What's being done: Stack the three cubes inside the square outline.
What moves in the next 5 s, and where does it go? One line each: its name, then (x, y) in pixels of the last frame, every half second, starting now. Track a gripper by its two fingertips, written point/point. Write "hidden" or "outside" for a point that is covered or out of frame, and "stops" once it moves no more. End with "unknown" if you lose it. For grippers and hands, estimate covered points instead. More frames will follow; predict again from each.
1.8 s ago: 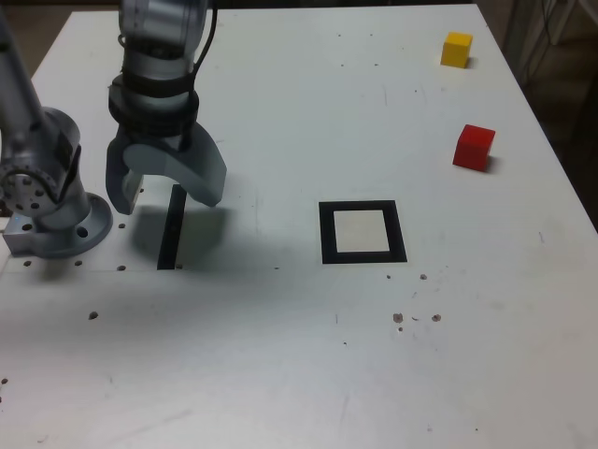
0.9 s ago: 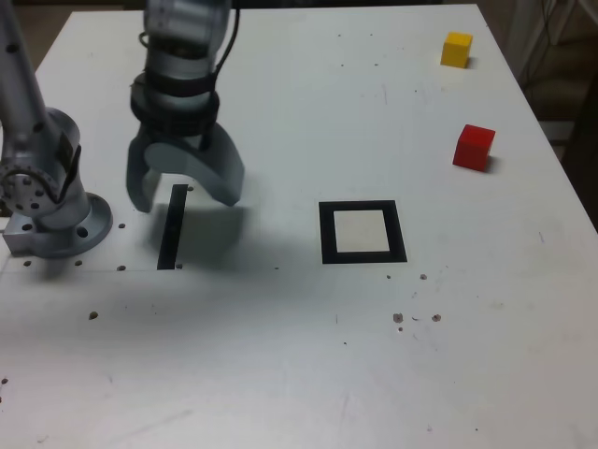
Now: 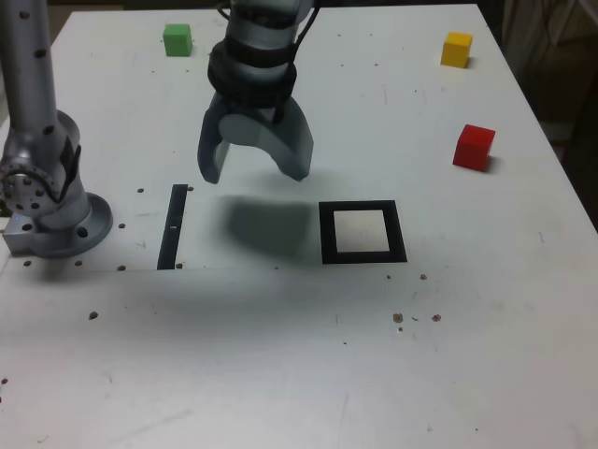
red cube: (474, 148) (474, 148) (474, 148) (474, 148) (474, 148) (474, 148) (473, 148) (472, 147) (470, 147) (460, 140) (440, 129)
gripper: (297, 193)/(221, 170) (340, 164)/(265, 142) (384, 157)/(311, 132) (429, 154)/(358, 127) (474, 146)/(402, 120) (505, 150)/(433, 125) (521, 163)/(451, 139) (498, 167)/(455, 152) (480, 158)/(458, 151) (482, 156)/(460, 149) (455, 133)/(433, 125)

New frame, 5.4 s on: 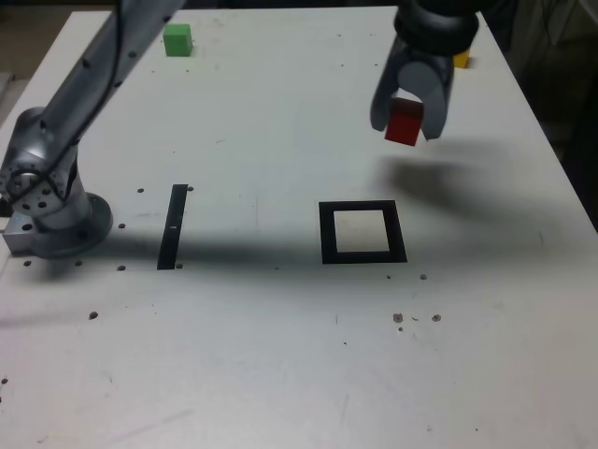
red cube: (405, 122) (371, 128) (358, 164) (361, 184) (363, 205) (364, 222) stops
gripper: (418, 132)/(395, 124) (384, 140)/(360, 134) (371, 175)/(346, 171) (370, 203)/(345, 201) (371, 221)/(346, 219) (417, 232)/(345, 225) (412, 226)/(332, 218) (405, 182)/(326, 179) (420, 147)/(341, 141) (424, 116)/(350, 106) (437, 89)/(367, 76)

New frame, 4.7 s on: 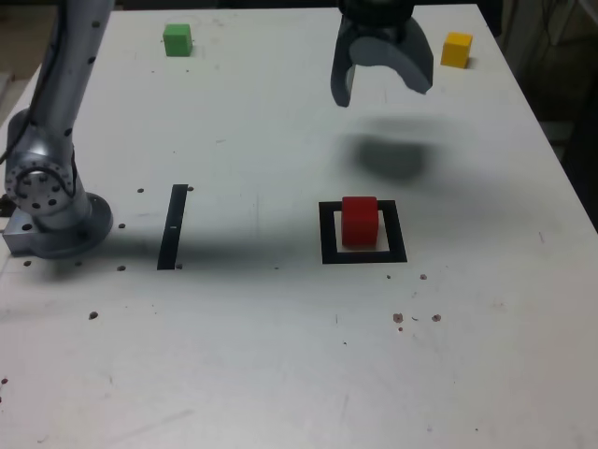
yellow cube: (457, 50) (457, 50) (457, 50) (457, 50) (457, 50) (457, 50) (455, 50) (453, 50) (451, 51) (445, 50) (437, 37)
gripper: (425, 105)/(354, 93) (449, 84)/(381, 70) (466, 63)/(399, 50) (488, 48)/(423, 38) (493, 35)/(430, 30) (500, 42)/(439, 40) (496, 56)/(442, 54) (469, 60)/(445, 59) (468, 63)/(447, 62) (469, 62)/(448, 61) (463, 45)/(441, 43)

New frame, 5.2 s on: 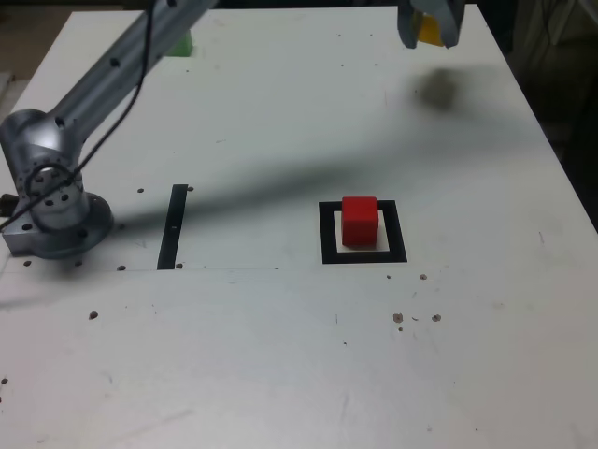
yellow cube: (434, 28) (408, 33) (382, 39) (355, 57) (333, 91) (329, 125) (333, 163) (348, 183) (358, 190) (360, 193) (360, 195)
gripper: (454, 41)/(431, 38) (435, 31)/(410, 30) (402, 52)/(377, 52) (372, 76)/(345, 78) (352, 108)/(323, 111) (352, 143)/(321, 146) (354, 185)/(323, 187) (371, 209)/(339, 210) (377, 210)/(345, 211) (395, 216)/(348, 218) (424, 211)/(335, 215)

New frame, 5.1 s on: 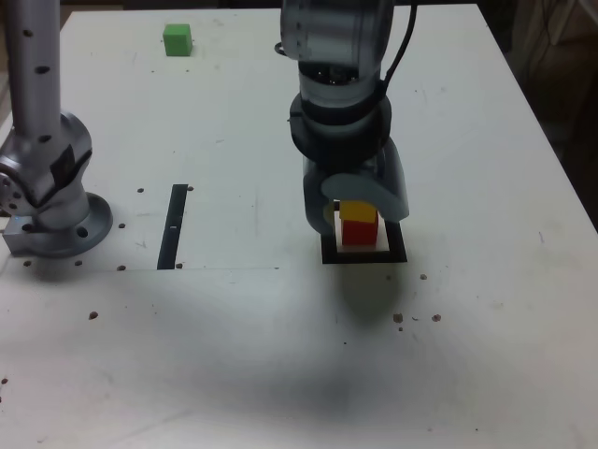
gripper: (423, 211)/(334, 214) (395, 169)/(306, 176) (360, 125)/(277, 136) (331, 97)/(255, 107) (307, 76)/(235, 83) (277, 57)/(209, 63) (257, 34)/(191, 38) (236, 19)/(173, 19) (208, 13)/(147, 7) (197, 31)/(138, 20) (199, 42)/(144, 31)

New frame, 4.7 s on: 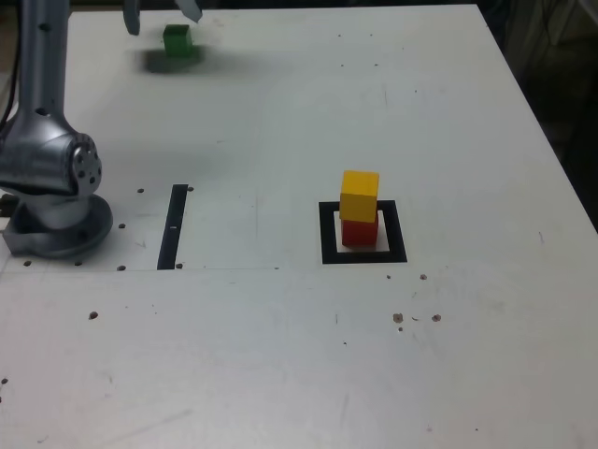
green cube: (178, 40) (178, 40) (177, 40) (172, 41) (182, 42) (199, 47) (215, 54) (235, 64) (259, 77) (284, 85) (300, 90)
gripper: (197, 34)/(139, 23) (201, 49)/(148, 38) (179, 49)/(155, 44) (178, 50)/(158, 46) (188, 50)/(168, 47) (217, 53)/(196, 51) (229, 61)/(207, 60) (251, 73)/(228, 72) (276, 89)/(251, 87) (305, 98)/(279, 96) (322, 109)/(295, 104)

